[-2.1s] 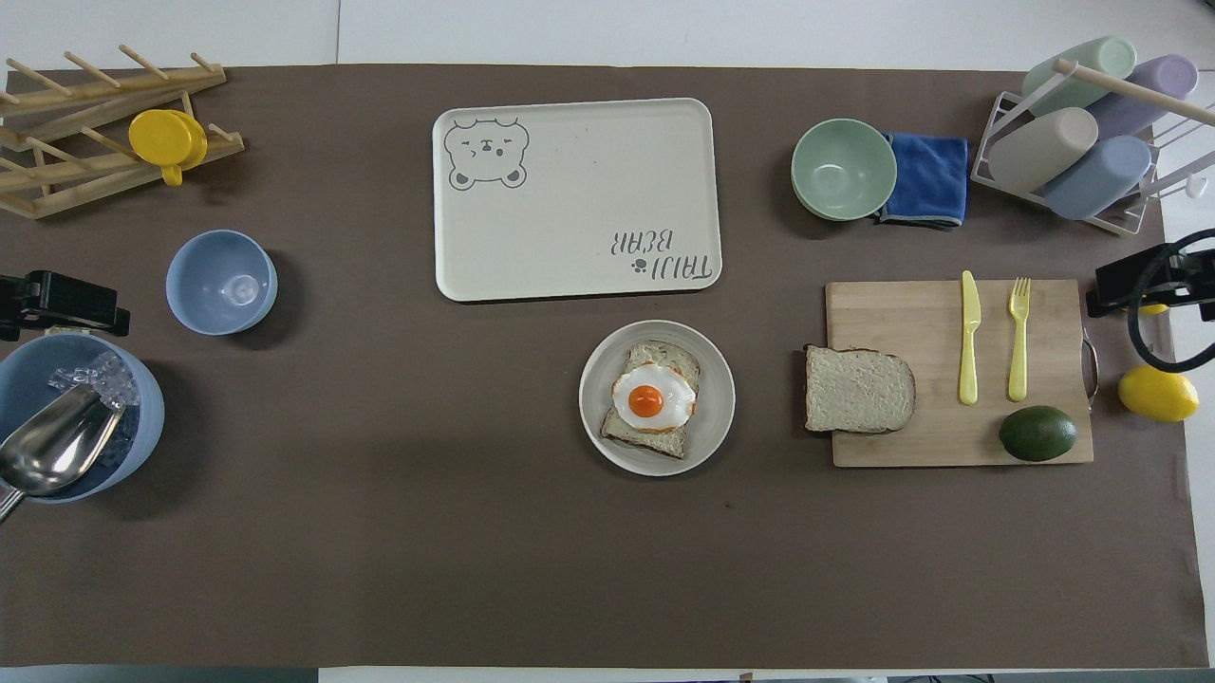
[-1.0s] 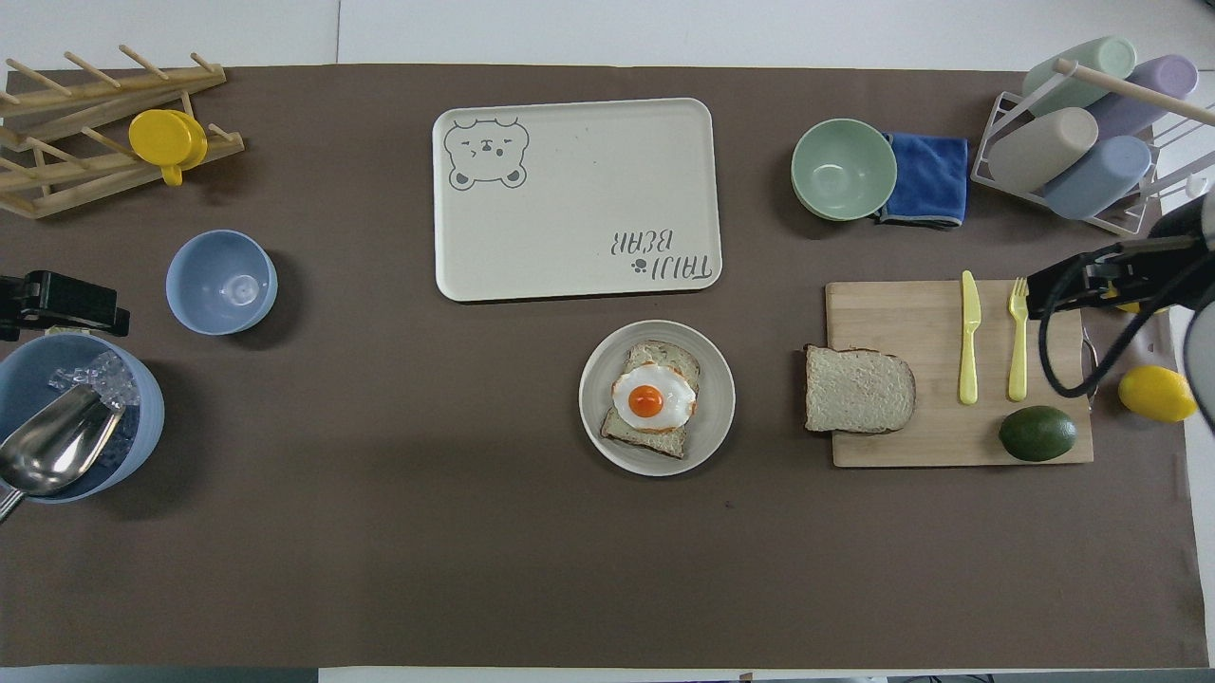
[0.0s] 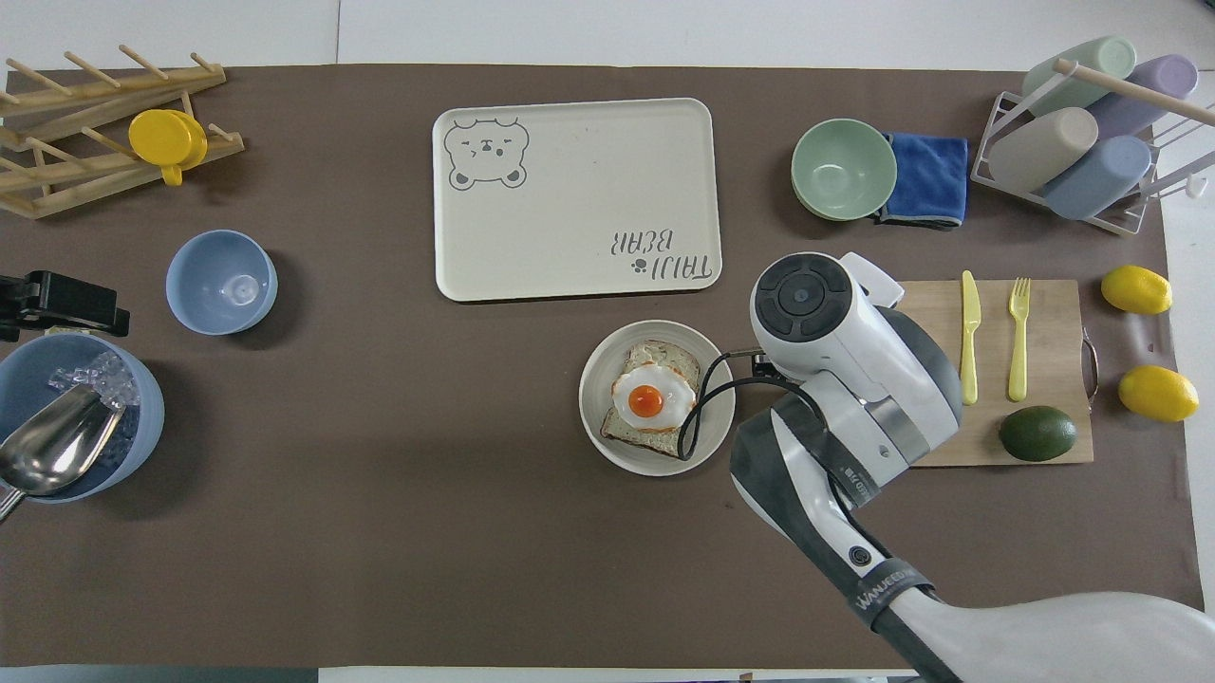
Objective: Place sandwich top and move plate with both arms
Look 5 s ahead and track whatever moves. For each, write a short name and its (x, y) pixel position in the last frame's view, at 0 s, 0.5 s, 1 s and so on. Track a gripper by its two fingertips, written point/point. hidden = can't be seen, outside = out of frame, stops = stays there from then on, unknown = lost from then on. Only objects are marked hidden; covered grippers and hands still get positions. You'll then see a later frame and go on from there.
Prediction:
plain bread slice: hidden hidden (858, 391) hidden hidden hidden hidden (661, 395) stops
robot's left gripper: (115, 322)/(12, 329) (115, 322)/(12, 329) (115, 322)/(12, 329) (115, 322)/(12, 329) (115, 322)/(12, 329) (115, 323)/(12, 330) (117, 323)/(14, 330) (129, 328)/(28, 336) (189, 327)/(101, 343) (246, 341)/(170, 357) (288, 346)/(220, 363)
robot's right gripper: (861, 362)/(786, 367) (849, 381)/(779, 387) (863, 382)/(795, 392) (854, 383)/(819, 388) (837, 371)/(826, 372) (741, 365)/(735, 366) (688, 395)/(682, 395) (684, 388)/(678, 389) (672, 390)/(666, 391) (658, 393)/(638, 395) (647, 378)/(587, 380)

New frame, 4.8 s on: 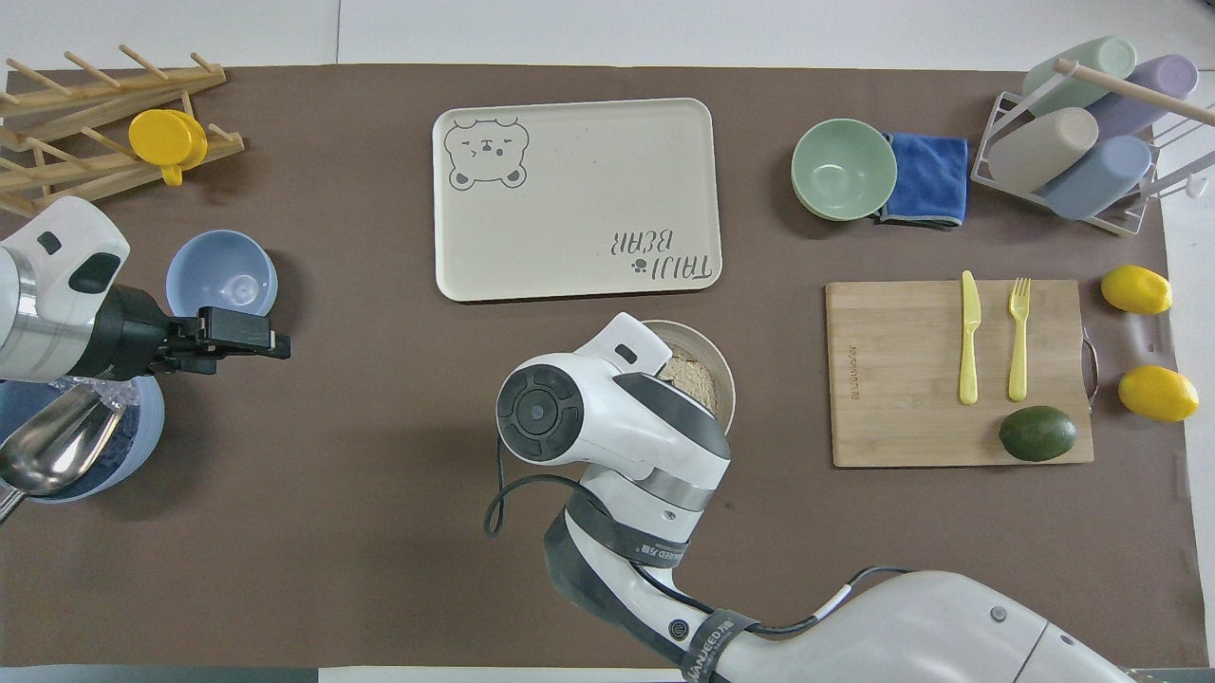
plain bread slice: (659, 397) (659, 397) (659, 397) (659, 397) (659, 397) (659, 397) (655, 393) (650, 381) (580, 251) (562, 186) (555, 173)
round white plate: (657, 397) (657, 397) (657, 397) (657, 397) (657, 397) (657, 397) (652, 393) (646, 382) (585, 261) (568, 195) (559, 181)
bread slice with egg topping: (651, 398) hidden (651, 398) (651, 398) (651, 398) (651, 398) (648, 395) (642, 384) (579, 264) (564, 199) (557, 183)
robot's left gripper: (280, 344)/(212, 361) (296, 344)/(228, 360) (427, 348)/(367, 362) (533, 364)/(473, 373) (585, 388)/(530, 396) (589, 391)/(555, 398) (588, 399)/(578, 402) (583, 396)/(580, 397) (511, 288)/(508, 289) (495, 222)/(492, 224) (492, 210)/(490, 211)
robot's right gripper: (652, 389)/(606, 394) (715, 313)/(633, 310) (1019, 303)/(918, 304) (1140, 316)/(1032, 318) (1164, 322)/(1058, 320) (1206, 319)/(1100, 316) outside/(1119, 313) outside/(1114, 306) stops

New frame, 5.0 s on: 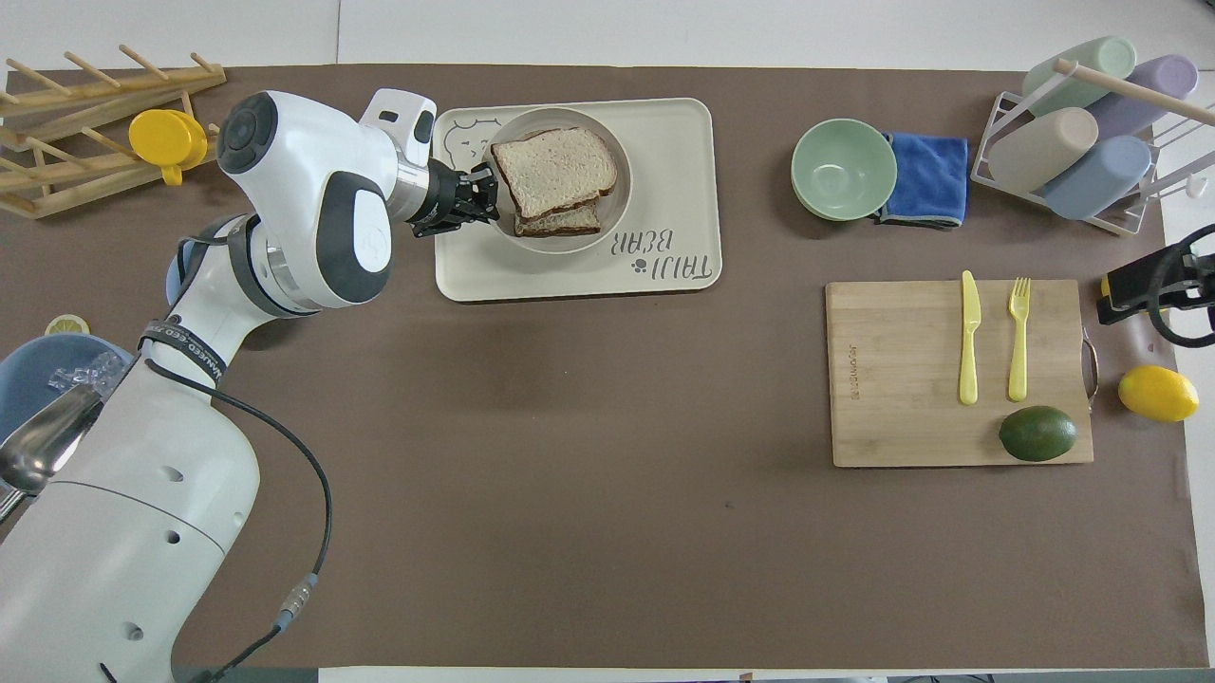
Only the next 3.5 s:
robot's left gripper: (493, 209)/(490, 211) (508, 219)/(500, 224) (479, 187)/(431, 221) (333, 169)/(275, 209) (229, 214)/(148, 242) (106, 300)/(0, 314) (117, 338)/(10, 347) (115, 309)/(8, 318)

